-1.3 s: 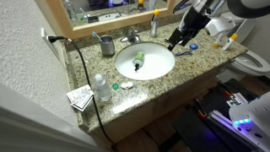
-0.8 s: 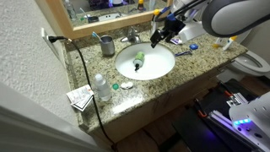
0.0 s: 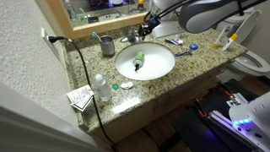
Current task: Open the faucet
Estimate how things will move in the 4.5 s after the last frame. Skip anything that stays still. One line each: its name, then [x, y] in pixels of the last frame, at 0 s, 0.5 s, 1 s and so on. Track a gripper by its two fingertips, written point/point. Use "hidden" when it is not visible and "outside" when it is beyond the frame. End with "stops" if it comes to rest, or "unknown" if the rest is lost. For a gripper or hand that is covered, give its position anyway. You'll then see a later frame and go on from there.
black robot gripper: [142, 40]/[154, 35] [138, 34]/[149, 31] [134, 29]/[144, 28] [132, 30]/[143, 28] [130, 32]/[141, 29] [130, 34]/[140, 31] [130, 35]/[138, 32] [130, 31]/[136, 29] outside outside

